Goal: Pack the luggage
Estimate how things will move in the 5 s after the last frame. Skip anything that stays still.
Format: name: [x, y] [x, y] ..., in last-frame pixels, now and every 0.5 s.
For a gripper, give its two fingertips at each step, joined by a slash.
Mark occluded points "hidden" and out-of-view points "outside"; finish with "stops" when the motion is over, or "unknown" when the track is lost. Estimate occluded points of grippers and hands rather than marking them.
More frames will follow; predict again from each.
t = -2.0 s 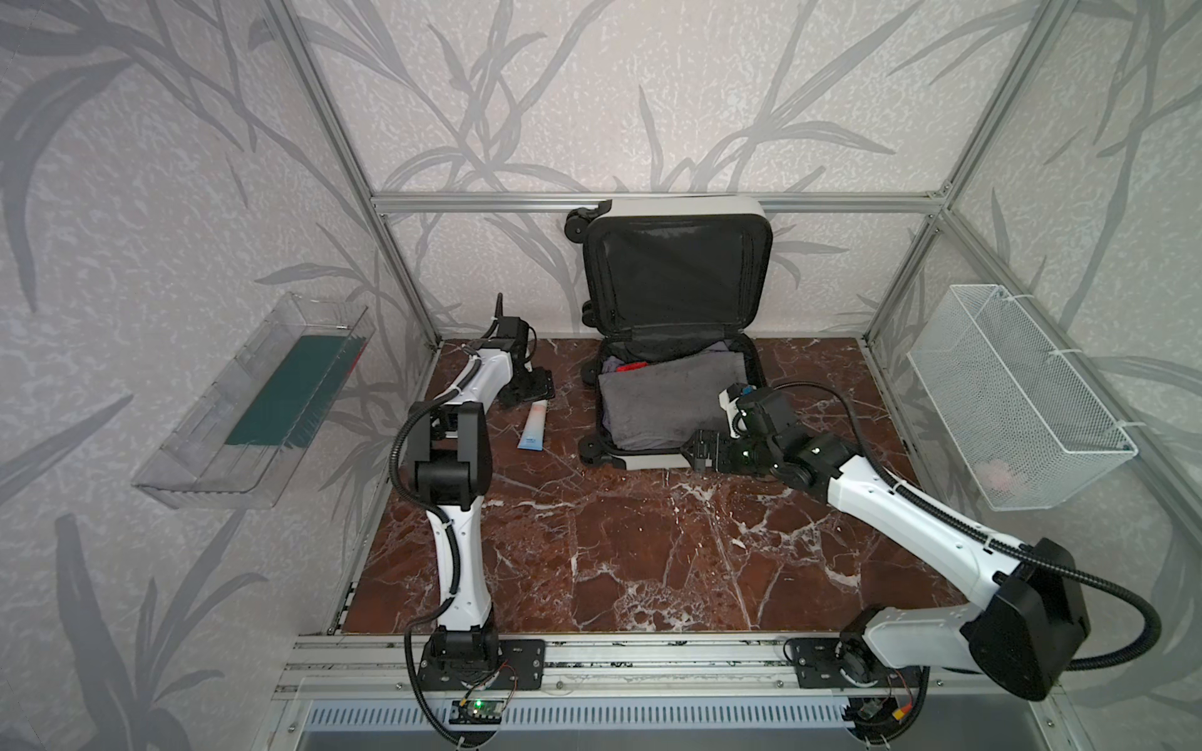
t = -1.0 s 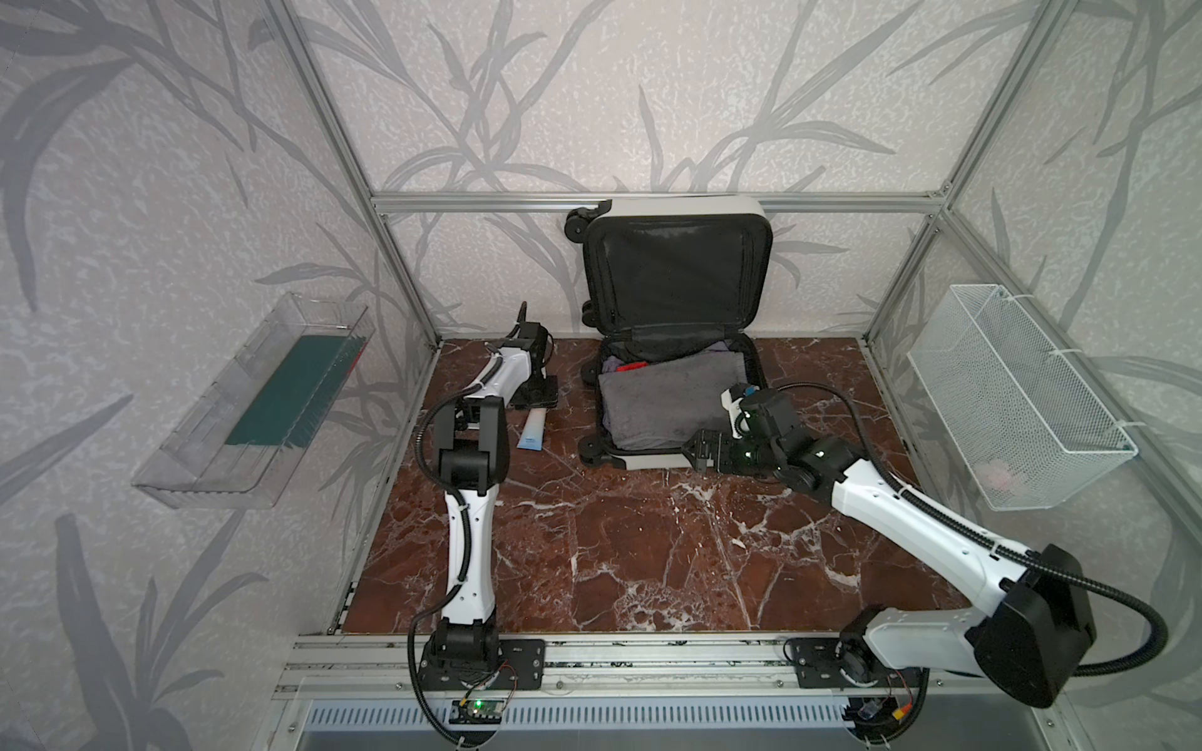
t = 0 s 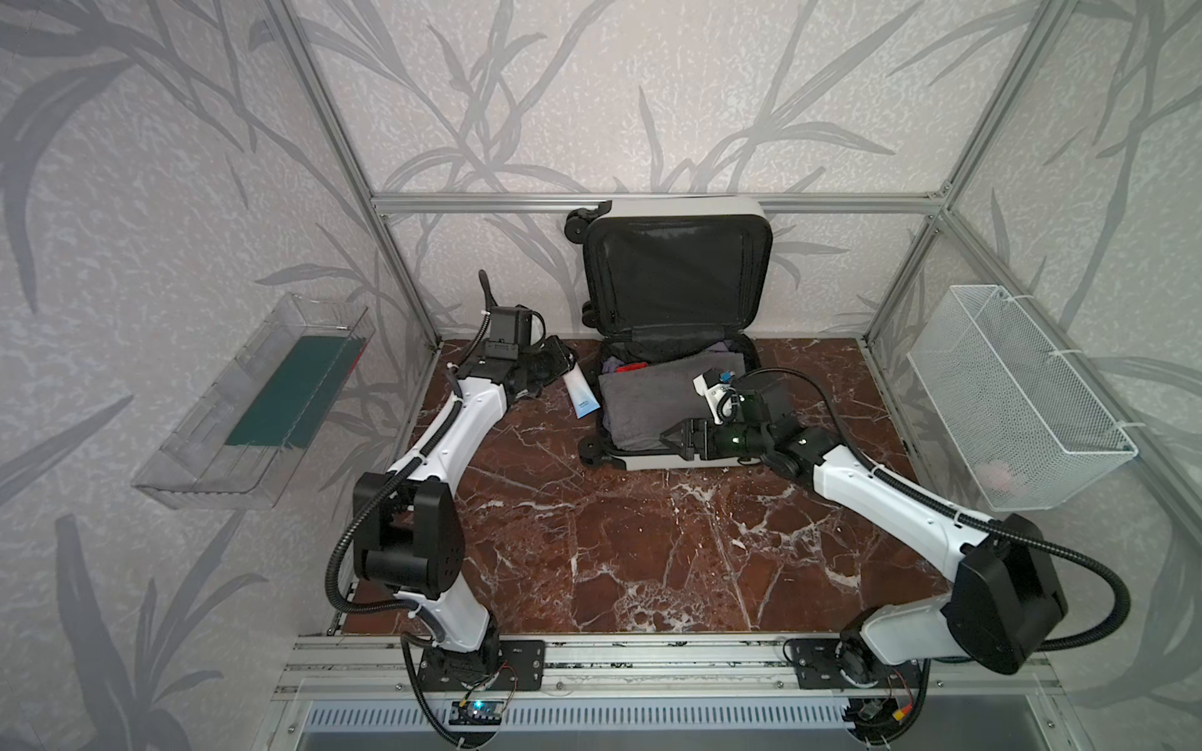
white and blue tube: [579, 389] [648, 389] [663, 387] [669, 381] [674, 376] [680, 374] [688, 384] stops
left gripper: [575, 372]/[569, 359] [635, 375]/[637, 364] [646, 379]/[650, 368] [651, 375]/[655, 363] [654, 372]/[658, 360] [659, 372]/[663, 359] [667, 383]/[671, 368] [666, 384]/[670, 365] [654, 359]/[652, 340] [627, 338]/[622, 306] [594, 308]/[590, 276]
right gripper: [672, 454]/[669, 428] [676, 422]/[678, 398] [676, 406]/[682, 389] [681, 397]/[686, 383] [687, 390]/[691, 377] [693, 386]/[697, 373] [701, 392]/[707, 377] [712, 390]/[719, 372] [721, 377]/[727, 357] [714, 396]/[721, 375] [725, 385]/[731, 362]

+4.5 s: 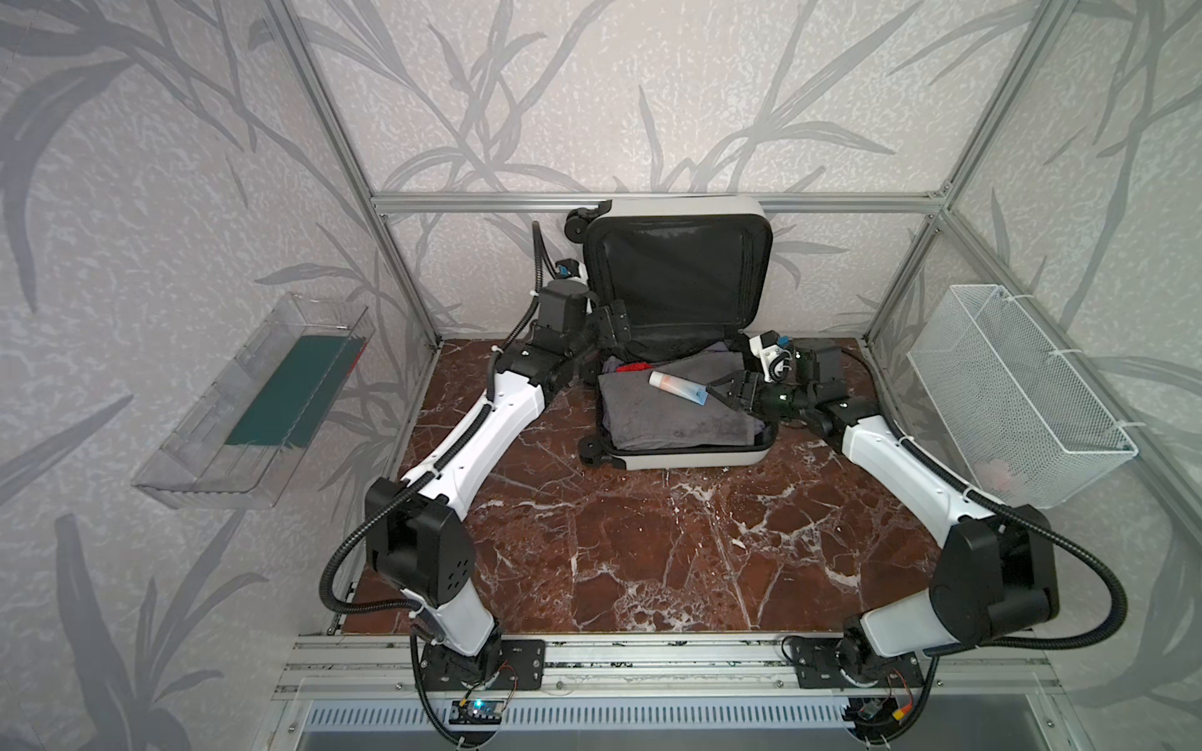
white wheeled suitcase: [676, 332] [676, 332] [676, 332] [676, 332] [676, 332] [676, 332] [677, 332] [678, 340] [677, 359] [677, 374] [679, 387]
left gripper: [627, 338]/[622, 306] [594, 308]/[590, 276] [592, 294]/[585, 264] [593, 293]/[587, 264] [592, 305]/[585, 275] [595, 309]/[587, 278] [597, 292]/[590, 263] [596, 302]/[590, 275] [591, 338]/[584, 311] [591, 372]/[582, 343] [593, 405]/[581, 373]
right gripper: [714, 396]/[721, 375] [725, 385]/[731, 362] [724, 386]/[730, 364] [723, 392]/[731, 369] [736, 393]/[743, 368] [746, 394]/[751, 366] [743, 389]/[747, 362] [750, 377]/[755, 351] [780, 367]/[789, 338] [793, 384]/[804, 355] [794, 420]/[806, 392]

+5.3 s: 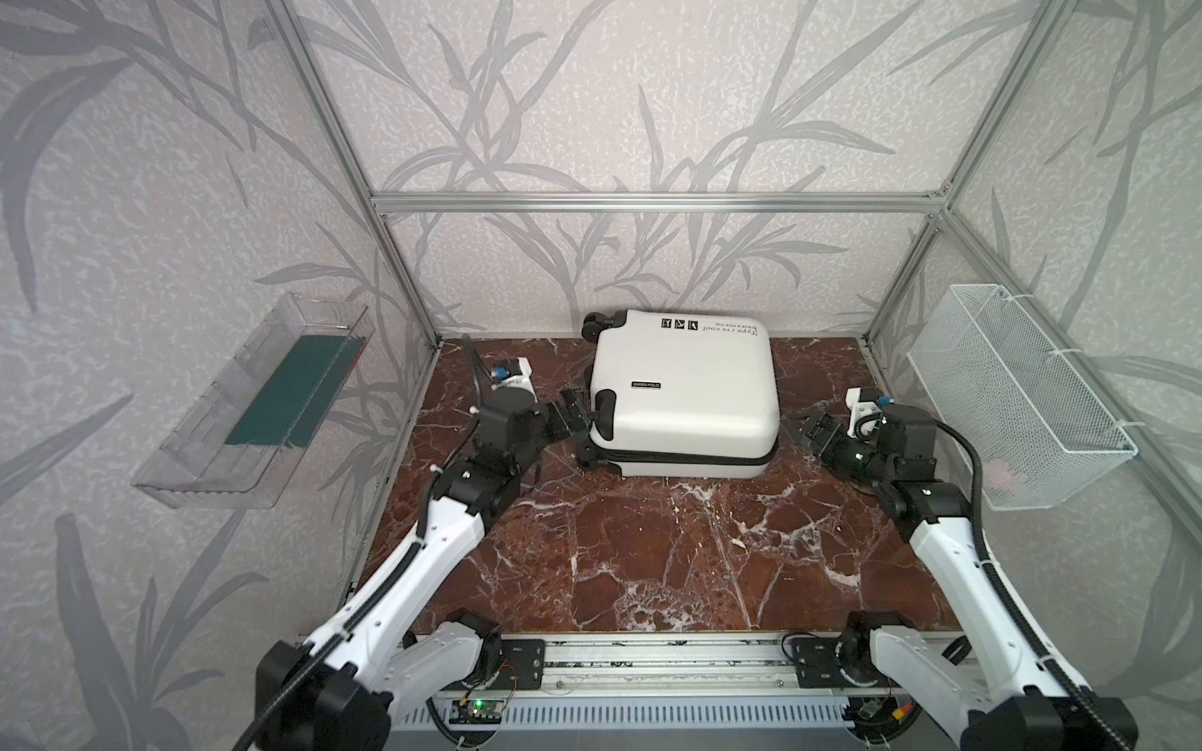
left gripper: [594, 424]/[580, 391] [606, 433]/[596, 399] [619, 442]/[612, 407] [631, 451]/[627, 415] [632, 453]/[629, 415] [617, 398]/[612, 363] [608, 340]/[598, 313] [613, 363]/[603, 338] [618, 416]/[607, 389] [618, 439]/[604, 409] [606, 427]/[594, 397]
right gripper: [794, 441]/[808, 415] [788, 448]/[801, 425] [781, 455]/[794, 435] [774, 462]/[787, 445] [770, 443]/[783, 426] [774, 448]/[787, 429] [781, 467]/[794, 446] [775, 461]/[790, 441] [763, 441]/[776, 422] [760, 425]/[772, 404] [763, 428]/[773, 403]

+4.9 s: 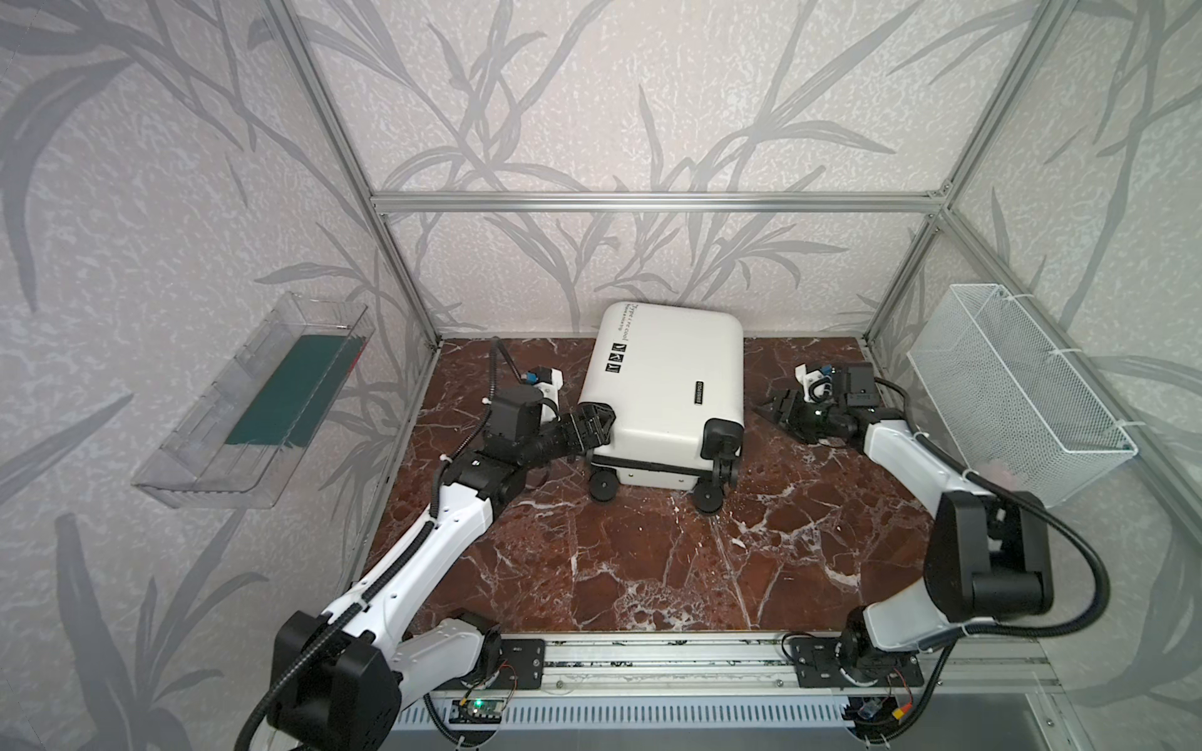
left gripper: [612, 436]/[599, 406] [588, 405]/[580, 374] [597, 417]/[586, 389] [597, 416]/[585, 388] [595, 415]/[584, 387] [595, 415]/[584, 387] [594, 415]/[582, 387] [583, 423]/[573, 394] [565, 451]/[558, 421] [558, 484]/[550, 456] [558, 496]/[548, 469]
right gripper: [761, 413]/[774, 391] [760, 480]/[763, 448] [722, 512]/[724, 473] [711, 500]/[714, 460] [710, 494]/[714, 452] [719, 486]/[721, 443] [721, 488]/[723, 447] [719, 490]/[722, 451] [718, 491]/[721, 455] stops

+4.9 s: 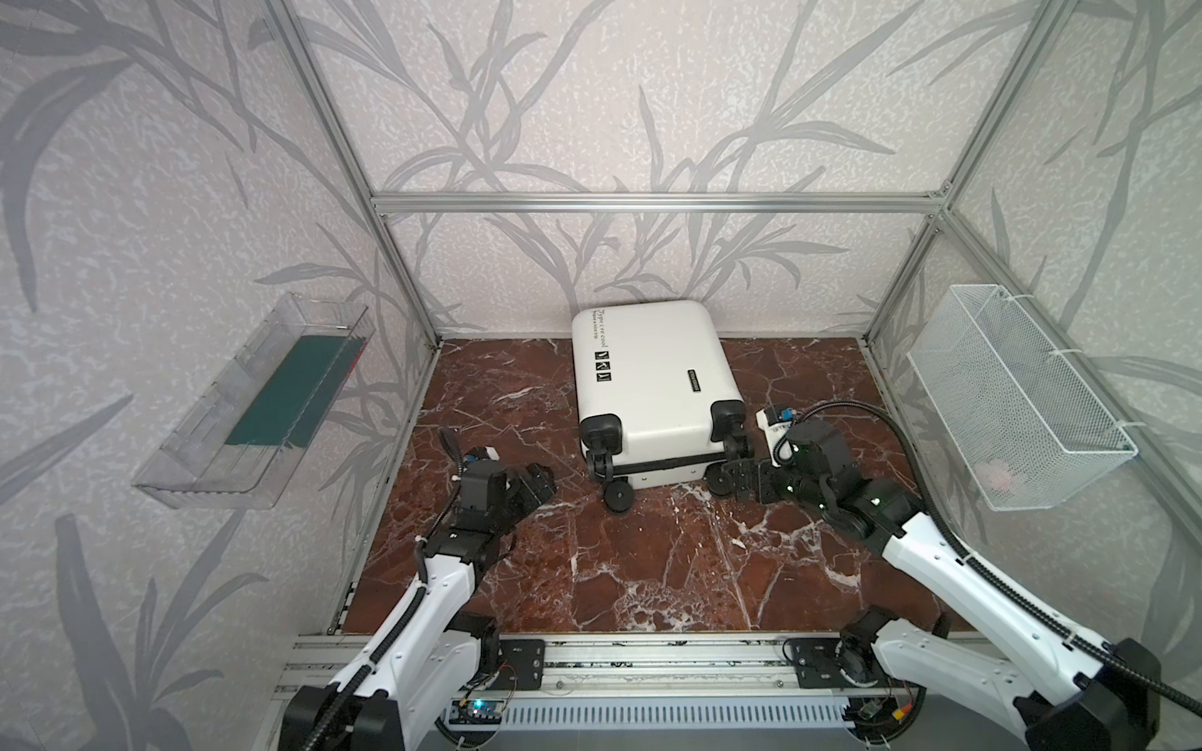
left gripper: [556, 494]/[545, 467] [569, 503]/[561, 475] [581, 513]/[577, 483] [591, 517]/[587, 487] [598, 521]/[596, 489] [604, 526]/[606, 492] [603, 521]/[605, 487] stops
right gripper: [716, 496]/[717, 464] [723, 491]/[722, 457] [731, 485]/[726, 450] [735, 484]/[730, 447] [743, 482]/[737, 444] stops

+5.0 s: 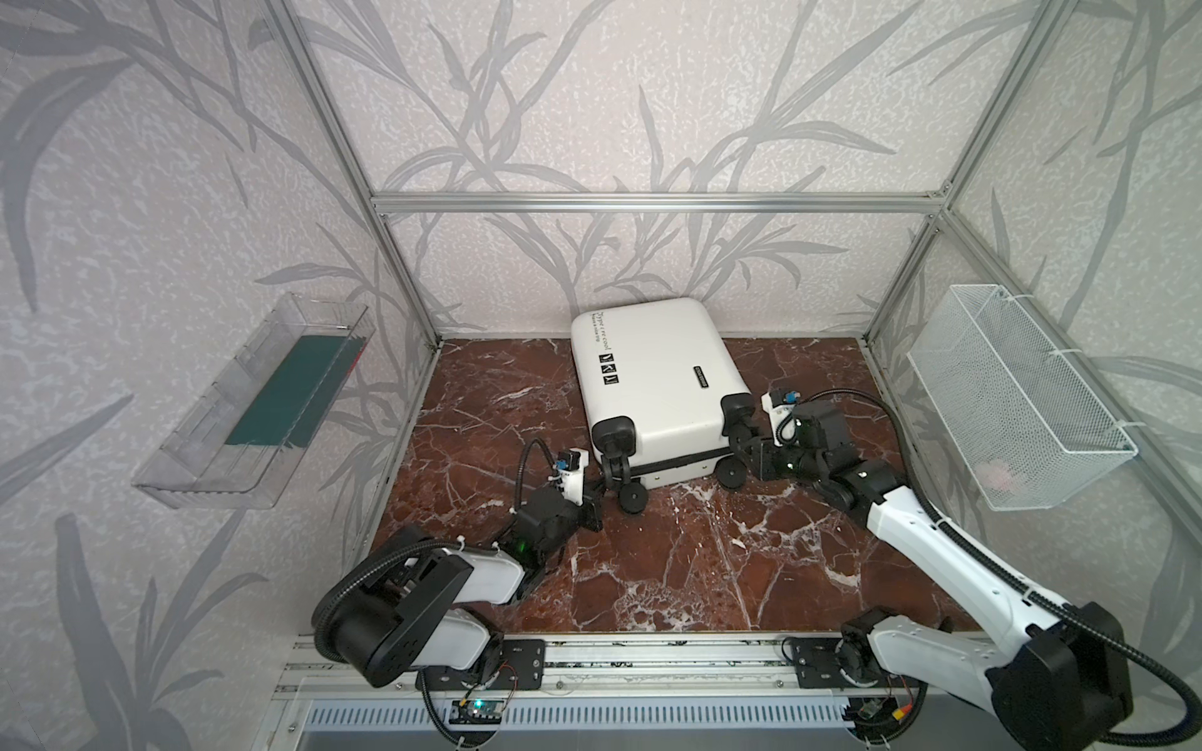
left gripper: [603, 518]/[607, 481] [606, 517]/[611, 485] [609, 513]/[614, 488] [612, 508]/[616, 490] [612, 501]/[615, 484] stops

